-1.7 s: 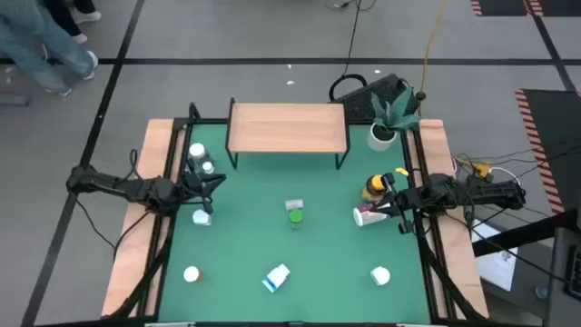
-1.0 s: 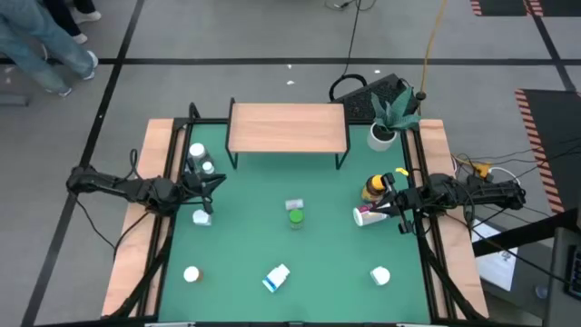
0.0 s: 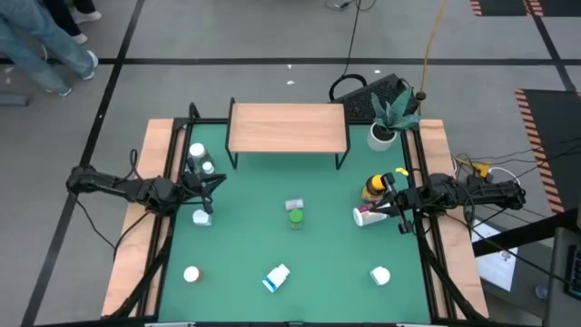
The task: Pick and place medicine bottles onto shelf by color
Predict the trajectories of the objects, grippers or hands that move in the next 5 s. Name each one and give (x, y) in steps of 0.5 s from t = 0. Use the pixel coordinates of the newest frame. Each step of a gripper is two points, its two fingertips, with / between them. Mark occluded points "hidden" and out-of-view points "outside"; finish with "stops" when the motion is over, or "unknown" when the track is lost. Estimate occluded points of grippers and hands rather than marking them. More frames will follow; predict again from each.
robot's left gripper: (227, 176)/(227, 178) (227, 176)/(227, 178) (227, 176)/(227, 178) (227, 176)/(227, 178) (226, 173)/(227, 175) (220, 163)/(221, 165) (220, 153)/(222, 155) (230, 167)/(231, 168) (231, 157)/(233, 160) (229, 152)/(234, 161) (235, 163)/(239, 173)
robot's right gripper: (368, 212)/(368, 212) (368, 212)/(368, 212) (368, 212)/(368, 212) (369, 212)/(369, 212) (375, 190)/(375, 190) (370, 175)/(370, 175) (364, 172)/(365, 169) (373, 162)/(377, 154) (380, 145)/(389, 140) (366, 163)/(372, 153) (370, 173)/(378, 157)

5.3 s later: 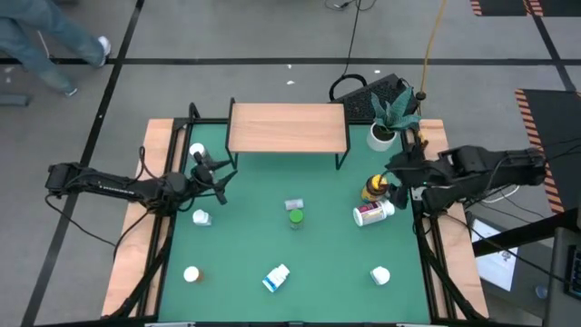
amber bottle with yellow cap: (374, 188) (374, 188) (374, 188) (372, 188) (369, 187) (368, 187) (365, 186) (363, 185) (361, 185) (360, 185) (350, 168)
robot's right gripper: (378, 185)/(384, 168) (375, 191)/(382, 175) (374, 188)/(380, 172) (374, 193)/(379, 178) (376, 188)/(379, 180) (376, 189)/(378, 182) (367, 192)/(372, 175) (362, 188)/(368, 173) (358, 188)/(363, 174) (357, 186)/(361, 175) (351, 167)/(356, 156)

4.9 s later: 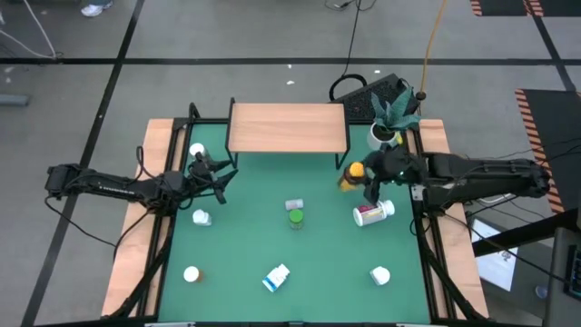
amber bottle with yellow cap: (352, 176) (340, 133) (332, 102) (330, 98) (329, 102) stops
robot's right gripper: (352, 174)/(356, 163) (340, 137)/(347, 125) (326, 92)/(335, 80) (327, 95)/(334, 86) (328, 96)/(337, 82) (345, 135)/(354, 120) (362, 202)/(371, 191) (379, 221)/(389, 212) (385, 218)/(386, 202) stops

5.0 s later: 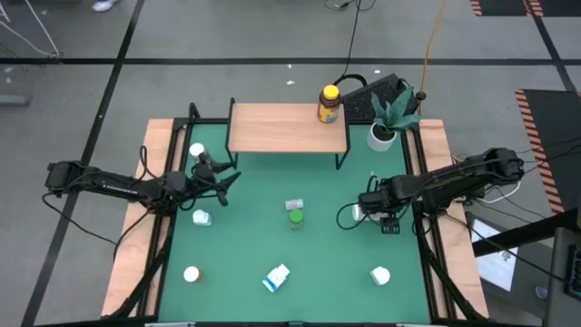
white bottle with purple label: (372, 211) (368, 206) (358, 193) (331, 178) (322, 173) (316, 178) (311, 183) (308, 184) (310, 174) stops
robot's left gripper: (237, 163)/(242, 173) (238, 163)/(242, 172) (256, 163)/(260, 173) (286, 172)/(287, 192) (302, 179)/(303, 202) (303, 175)/(301, 194) (305, 188)/(296, 208) (307, 184)/(299, 204) (307, 176)/(303, 196) (314, 179)/(307, 198) (322, 190)/(315, 206)
robot's right gripper: (386, 219)/(386, 202) (381, 214)/(382, 202) (372, 188)/(370, 176) (345, 159)/(342, 153) (334, 157)/(328, 152) (325, 162)/(318, 159) (311, 162)/(305, 162) (308, 155)/(303, 155) (310, 149)/(304, 150) (309, 149)/(305, 151) (312, 144)/(310, 144)

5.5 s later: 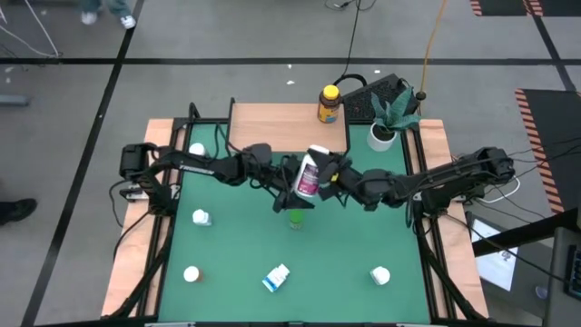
white bottle with purple label: (311, 172) (312, 183) (312, 181) (313, 177) (314, 179) (314, 179) (314, 179) (314, 179) (318, 161) (322, 143) (326, 124)
robot's left gripper: (322, 190)/(314, 207) (322, 190)/(314, 206) (321, 186)/(315, 200) (322, 172)/(319, 190) (323, 177)/(320, 196) (323, 177)/(319, 196) (323, 176)/(320, 194) (323, 176)/(320, 195) (323, 168)/(322, 190) (298, 141)/(304, 163) (296, 146)/(301, 168)
robot's right gripper: (316, 151)/(310, 151) (317, 162)/(311, 164) (319, 162)/(319, 155) (349, 155)/(364, 137) (330, 176)/(334, 155) (317, 178)/(317, 158) (316, 181)/(315, 161) (313, 183)/(311, 166) (314, 176)/(314, 160) (323, 140)/(326, 127) (331, 123)/(335, 110)

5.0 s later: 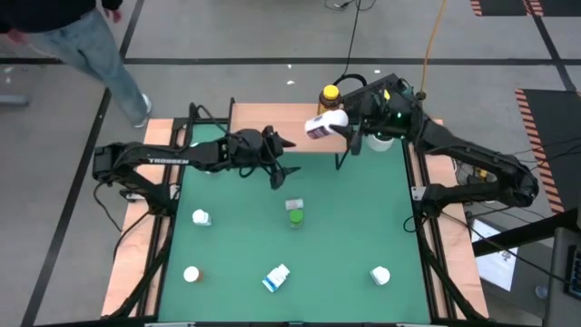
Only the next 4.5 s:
robot's right gripper: (331, 123)/(335, 110) (326, 120)/(332, 108) (328, 121)/(333, 109) (328, 121)/(333, 107) (329, 119)/(336, 103) (342, 132)/(349, 119) (335, 138)/(339, 129) (333, 133)/(339, 124) (326, 154)/(329, 143) (313, 151)/(318, 140)

